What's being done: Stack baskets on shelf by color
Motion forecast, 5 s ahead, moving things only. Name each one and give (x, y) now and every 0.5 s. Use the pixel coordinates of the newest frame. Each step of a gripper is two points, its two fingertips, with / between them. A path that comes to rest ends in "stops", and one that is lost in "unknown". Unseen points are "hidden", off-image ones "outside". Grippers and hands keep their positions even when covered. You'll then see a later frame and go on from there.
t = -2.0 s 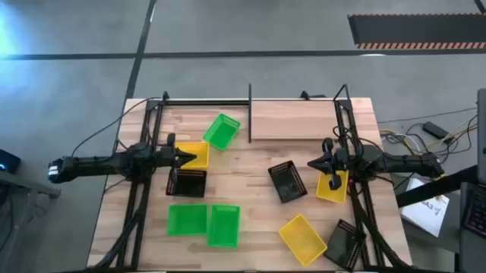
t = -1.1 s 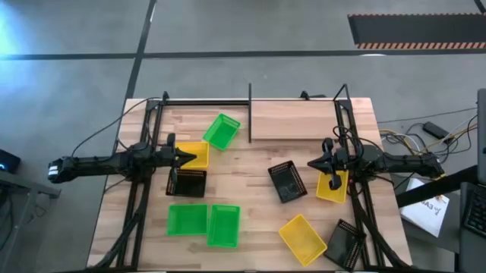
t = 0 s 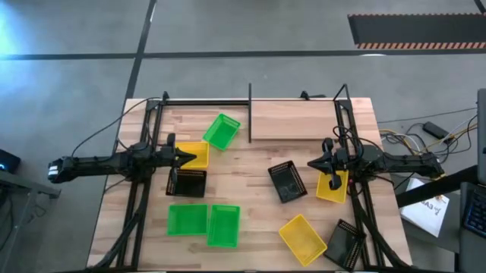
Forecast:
black plastic basket: (287, 181) (287, 181) (287, 181) (287, 181) (287, 181) (287, 181) (287, 181) (287, 181) (287, 177) (283, 159) (273, 123)
robot's left gripper: (197, 159)/(197, 159) (197, 159)/(197, 159) (192, 144)/(192, 144) (199, 135)/(199, 135) (203, 135)/(203, 135) (206, 137)/(206, 137) (207, 138)/(207, 138) (207, 140)/(207, 140) stops
robot's right gripper: (306, 166)/(306, 166) (306, 166)/(306, 166) (307, 164)/(307, 164) (312, 159)/(312, 159) (313, 146)/(313, 146) (305, 147)/(305, 147) (291, 184)/(290, 178) (292, 201)/(289, 193) (293, 196)/(292, 192) (283, 168)/(283, 168) (274, 127)/(274, 127)

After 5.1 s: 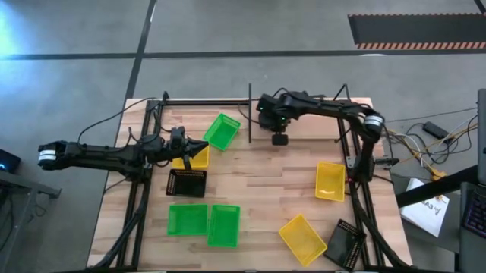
yellow plastic basket: (303, 240) (303, 240) (303, 240) (303, 240) (303, 240) (303, 240) (302, 239) (297, 213) (291, 145) (301, 113) (297, 114)
robot's right gripper: (273, 128)/(273, 128) (269, 130)/(269, 130) (270, 130)/(270, 124) (276, 153)/(276, 150) (301, 212)/(299, 205) (321, 259)/(314, 247) (317, 262)/(312, 253) (304, 242)/(304, 242) (296, 153)/(296, 153) (303, 129)/(303, 129) (299, 128)/(299, 128)

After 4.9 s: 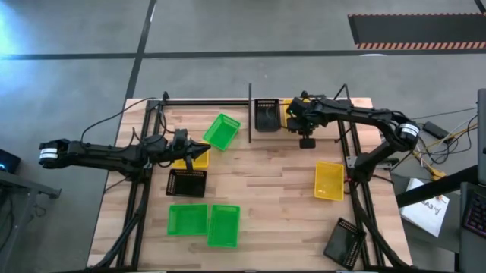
green plastic basket: (223, 226) (223, 226) (223, 226) (223, 226) (223, 226) (223, 226) (223, 226) (223, 226) (223, 224) (240, 205) (268, 174)
robot's left gripper: (211, 146)/(211, 146) (211, 146)/(211, 146) (211, 146)/(211, 146) (218, 145)/(218, 145) (221, 187)/(221, 187) (183, 231)/(183, 231) (174, 235)/(176, 243) (183, 242)/(184, 249) (189, 243)/(191, 251) (196, 237)/(197, 245) (205, 226)/(207, 233)
robot's right gripper: (299, 129)/(299, 129) (299, 127)/(299, 127) (301, 126)/(302, 119) (301, 146)/(301, 141) (289, 182)/(290, 181) (274, 209)/(274, 209) (251, 235)/(251, 231) (225, 255)/(224, 245) (222, 244)/(221, 241) (243, 223)/(243, 223) (297, 174)/(297, 174)

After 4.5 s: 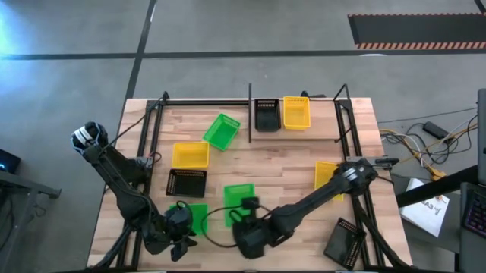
green plastic basket: (240, 205) (268, 174) (295, 143) (323, 112) stops
robot's left gripper: (196, 237)/(197, 245) (205, 226)/(207, 233) (230, 207)/(232, 214) (246, 169)/(248, 175) (247, 173)/(249, 180) (246, 171)/(247, 177) (246, 169)/(248, 176) (246, 169)/(248, 176) (246, 168)/(248, 175) (246, 168)/(248, 175) (247, 158)/(249, 164)
robot's right gripper: (243, 223)/(243, 223) (297, 174)/(297, 174) (321, 134)/(321, 134) (322, 125)/(322, 125) (325, 125)/(325, 123) (329, 125)/(330, 119) (321, 123)/(322, 119) (323, 128)/(323, 127) (324, 126)/(324, 125) (331, 129)/(331, 123) (321, 145)/(322, 140)

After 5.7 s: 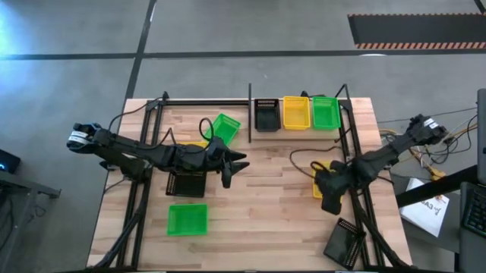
yellow plastic basket: (327, 180) (328, 178) (328, 177) (322, 178) (308, 138) (299, 108) (298, 108) stops
robot's left gripper: (247, 156)/(249, 162) (247, 160)/(249, 167) (247, 161)/(249, 168) (248, 162)/(249, 169) (248, 162)/(249, 168) (247, 166)/(249, 173) (247, 167)/(248, 174) (247, 167)/(248, 174) (245, 168)/(246, 175) (223, 175)/(226, 180) (209, 194)/(215, 194)
robot's right gripper: (324, 199)/(325, 192) (324, 202)/(325, 195) (325, 200)/(325, 194) (325, 197)/(325, 197) (305, 159)/(305, 159) (303, 118)/(303, 118) (296, 122)/(296, 122) (296, 124)/(296, 120) (291, 129)/(293, 123) (290, 167)/(293, 162) (290, 169)/(291, 166)

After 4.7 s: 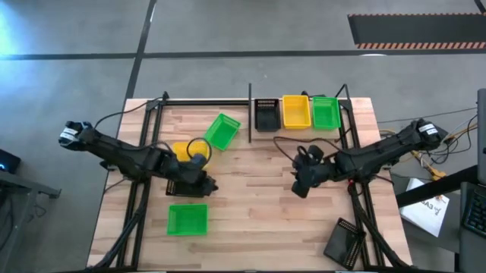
black plastic basket: (187, 183) (187, 183) (189, 184) (197, 189) (225, 184) (266, 148) (276, 109) (268, 108) (265, 111) stops
robot's left gripper: (213, 187)/(217, 189) (205, 192)/(211, 193) (201, 190)/(209, 190) (207, 196)/(208, 196) (222, 201)/(222, 201) (276, 159)/(276, 159) (270, 122)/(270, 122) (265, 124)/(265, 124) (261, 128)/(261, 128) (260, 125)/(261, 129) (267, 123)/(270, 130)
robot's right gripper: (291, 173)/(293, 168) (291, 167)/(292, 165) (292, 167)/(293, 165) (293, 167)/(293, 165) (299, 159)/(300, 157) (302, 158)/(303, 156) (304, 170)/(305, 168) stops

